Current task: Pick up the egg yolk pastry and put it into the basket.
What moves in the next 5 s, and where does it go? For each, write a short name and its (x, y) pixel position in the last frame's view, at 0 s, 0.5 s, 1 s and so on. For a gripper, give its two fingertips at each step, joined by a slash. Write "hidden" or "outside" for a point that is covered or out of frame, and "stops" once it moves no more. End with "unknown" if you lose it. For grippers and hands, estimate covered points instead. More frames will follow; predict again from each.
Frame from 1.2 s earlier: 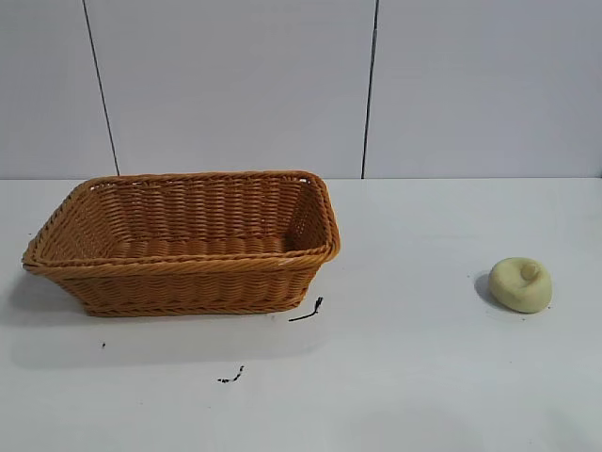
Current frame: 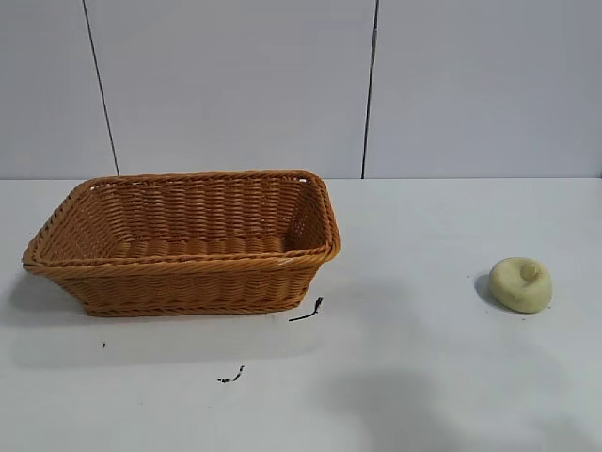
pale yellow egg yolk pastry: (520, 284) (520, 284) (520, 284) (520, 284) (520, 284) (520, 284) (521, 284) (523, 284) (525, 255) (526, 154) (454, 103)
robot's right gripper: outside (598, 167)/outside (509, 234)/(567, 234) (496, 279)/(551, 278) (490, 278)/(545, 279) (485, 274)/(539, 275) (487, 284)/(538, 285) (499, 289)/(533, 289) (512, 290)/(520, 290) (525, 152)/(533, 152) (443, 105)/(451, 104)

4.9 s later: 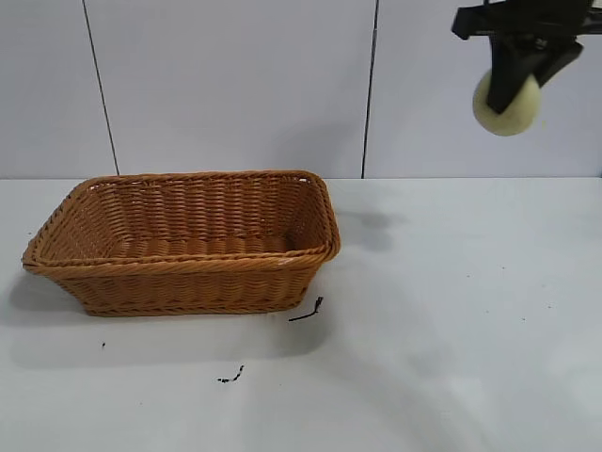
pale yellow egg yolk pastry: (506, 103) (304, 117) (224, 232) (220, 249) stops
robot's right gripper: (486, 110)/(494, 110) (272, 124)/(279, 123) (217, 238)/(225, 235) (191, 201)/(238, 187) (253, 121)/(299, 116) (425, 107)/(470, 107) (507, 120)/(559, 123) outside outside stops

